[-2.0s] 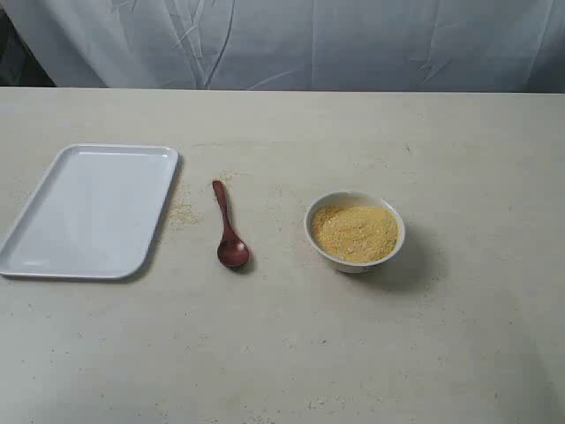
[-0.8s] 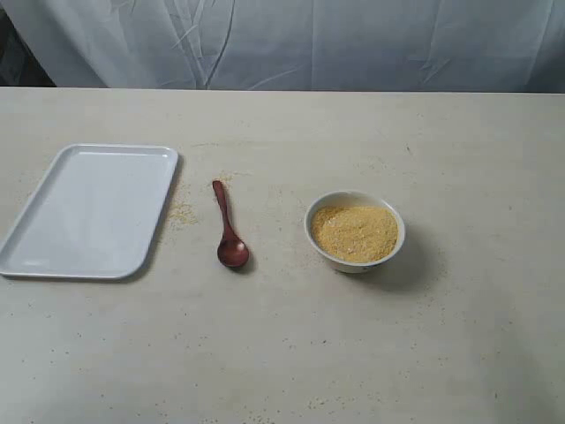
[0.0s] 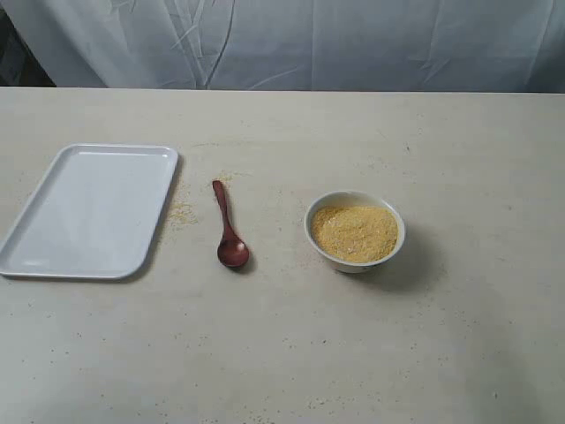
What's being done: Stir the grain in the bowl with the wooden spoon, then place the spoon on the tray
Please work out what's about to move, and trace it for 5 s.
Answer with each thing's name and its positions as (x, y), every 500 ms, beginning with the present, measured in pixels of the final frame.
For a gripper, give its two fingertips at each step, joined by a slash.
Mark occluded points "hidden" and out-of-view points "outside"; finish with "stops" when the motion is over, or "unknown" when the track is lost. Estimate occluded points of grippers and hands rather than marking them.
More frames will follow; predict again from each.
wooden spoon: (230, 230) (230, 230) (230, 230) (230, 230) (230, 230) (247, 222) (315, 144) (362, 200) (363, 209) (359, 207) (365, 206)
robot's right gripper: outside outside (284, 102)/(284, 102) (230, 191)/(230, 191) (211, 197)/(235, 189) (228, 195)/(238, 191) (270, 107)/(282, 106) (351, 185)/(361, 181) (374, 167)/(385, 168) (379, 173)/(390, 176) (394, 170)/(406, 173)

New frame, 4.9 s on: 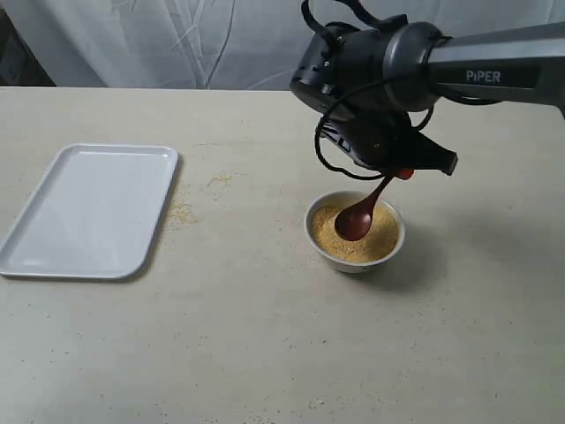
robot's right gripper: (393, 169)/(405, 171) (380, 164)/(412, 174) (374, 113)/(378, 112) (368, 36)/(368, 36) (375, 50)/(375, 50) (455, 128)/(455, 128) (422, 161)/(422, 161) (427, 160)/(427, 160) (460, 165)/(460, 165) (406, 152)/(406, 152) (429, 187)/(435, 202)

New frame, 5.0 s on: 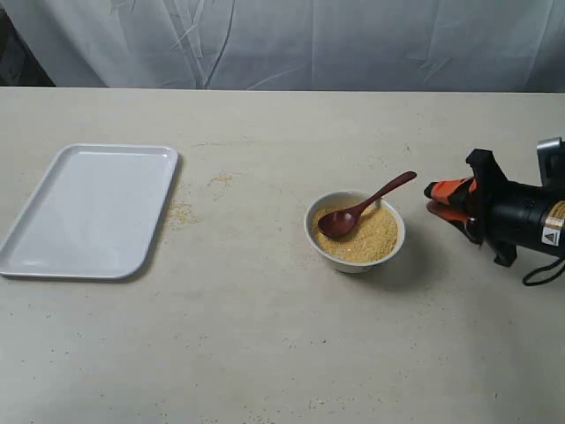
wooden spoon: (362, 207) (362, 207) (361, 205) (361, 197) (363, 166) (375, 144) (387, 146) (381, 171) (361, 183) (366, 184) (368, 188)
robot's right gripper: (429, 187)/(435, 202) (408, 175)/(418, 200) (383, 159)/(391, 185) (390, 148)/(394, 165) (394, 120)/(394, 124) (380, 50)/(382, 52) (411, 63)/(415, 65) (374, 114)/(379, 113) (344, 125)/(349, 125) (367, 95)/(372, 94) (358, 133)/(363, 133)

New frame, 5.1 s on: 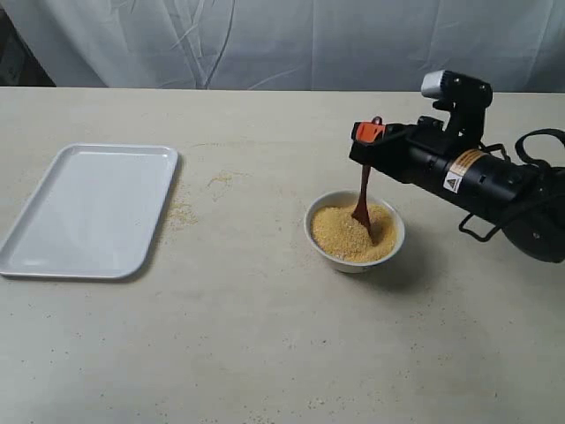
wooden spoon: (365, 189) (364, 154) (347, 192) (365, 184) (365, 148) (353, 143) (245, 84) (136, 142) (121, 190) (133, 197) (134, 196)
robot's right gripper: (356, 129)/(360, 129) (359, 84)/(364, 84) (339, 131)/(343, 131) (357, 105)/(363, 104) (348, 83)/(353, 82) (352, 98)/(357, 97) outside (113, 70)/(118, 73) (117, 132)/(126, 138) (121, 147)/(159, 157) (123, 157)/(163, 153)

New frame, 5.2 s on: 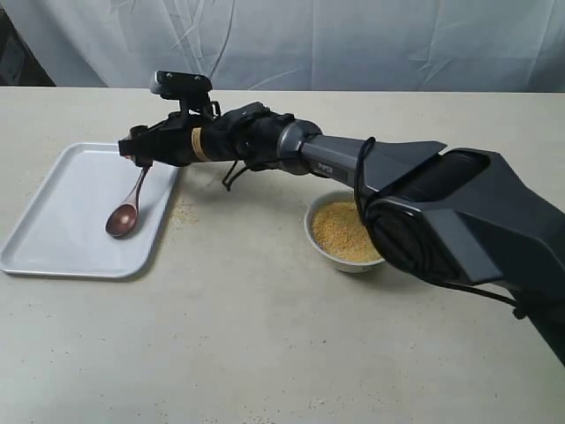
robot's right gripper: (121, 149)/(161, 145) (141, 138)/(181, 128) (126, 113)/(150, 108) (74, 125)/(74, 125) outside (244, 2)/(244, 2) (541, 159)/(541, 159) outside outside outside outside

